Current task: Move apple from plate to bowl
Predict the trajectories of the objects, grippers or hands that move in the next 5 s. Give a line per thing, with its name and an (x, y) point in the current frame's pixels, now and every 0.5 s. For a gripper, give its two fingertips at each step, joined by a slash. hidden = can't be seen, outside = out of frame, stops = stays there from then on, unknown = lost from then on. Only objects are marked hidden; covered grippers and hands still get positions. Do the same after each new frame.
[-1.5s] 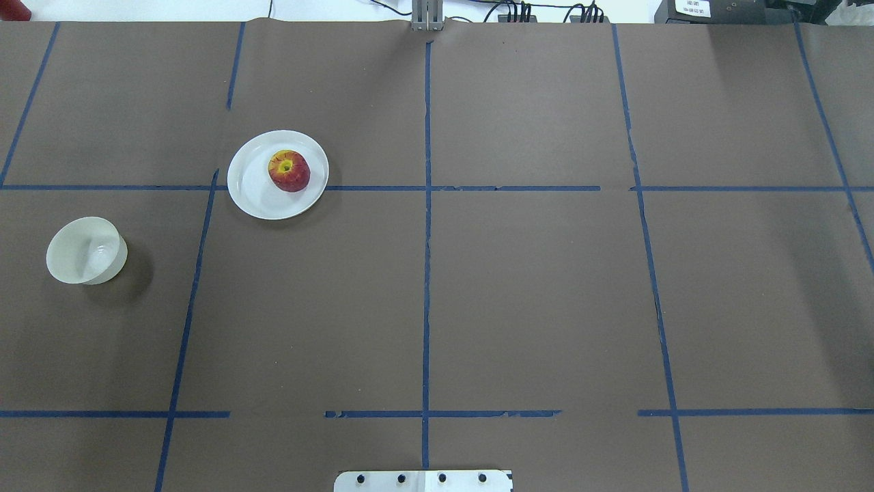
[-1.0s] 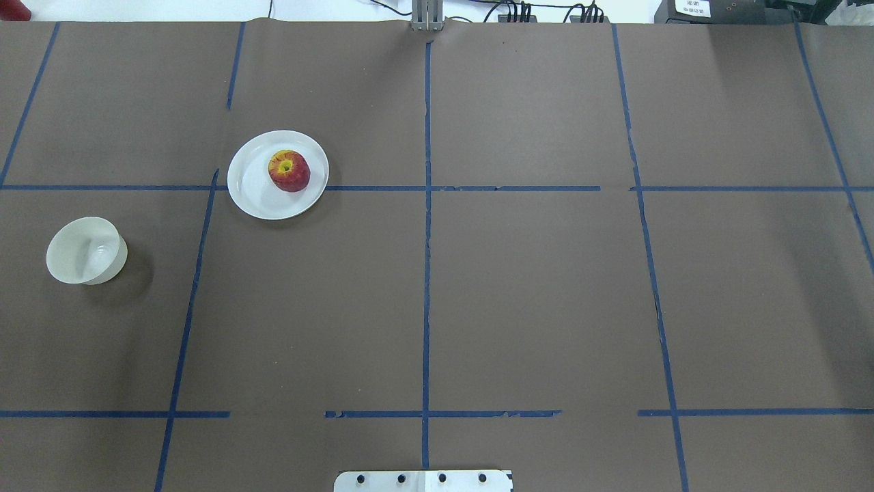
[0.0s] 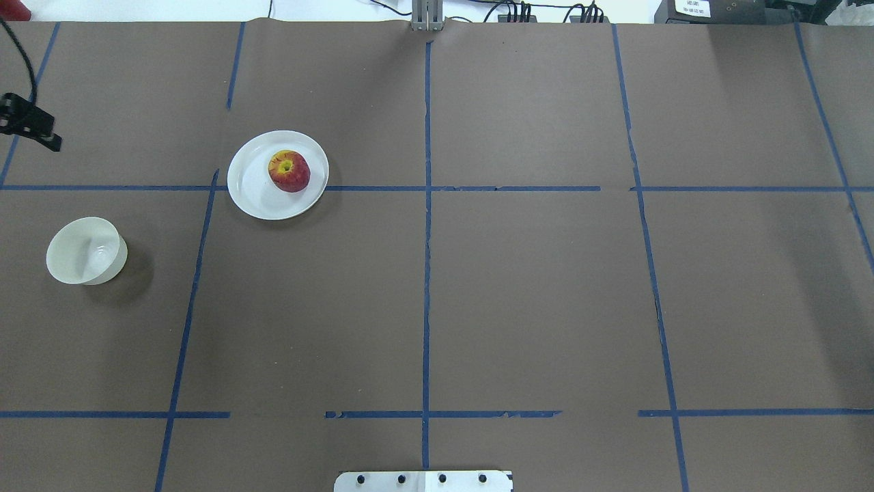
robot's left gripper: outside/(58, 146) (153, 141)/(210, 138) (243, 134)/(293, 128) (269, 149)/(317, 143) (264, 149)/(311, 144) (264, 150)/(311, 146) (260, 164)/(307, 160) (267, 180)/(314, 176) (268, 183)/(315, 179) (267, 183)/(314, 179) (272, 178)/(306, 175)

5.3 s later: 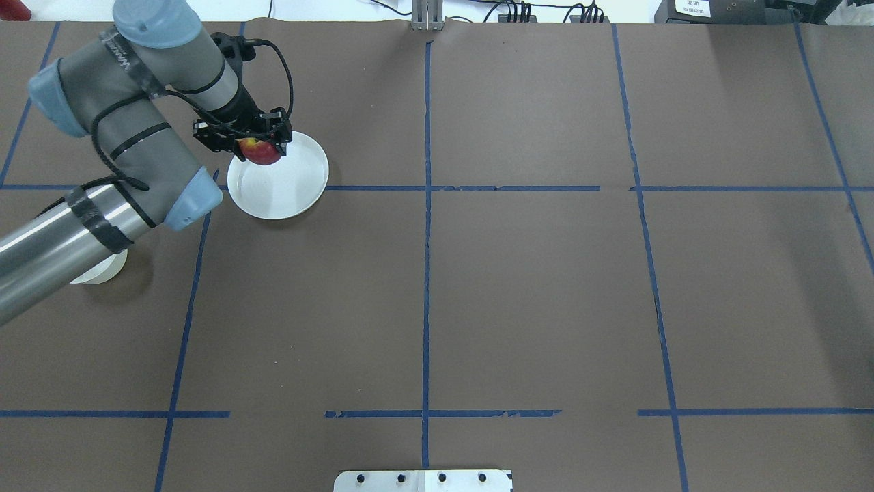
red apple: (259, 144) (173, 188) (77, 234) (72, 242) (69, 250) (73, 257) (77, 264) stops
robot's left gripper: (246, 157)/(282, 153) (160, 198)/(201, 194) (62, 246)/(105, 245) (52, 256)/(93, 256) (52, 259)/(93, 259) (44, 257)/(99, 259) (28, 214)/(82, 221) outside/(2, 139) outside outside outside

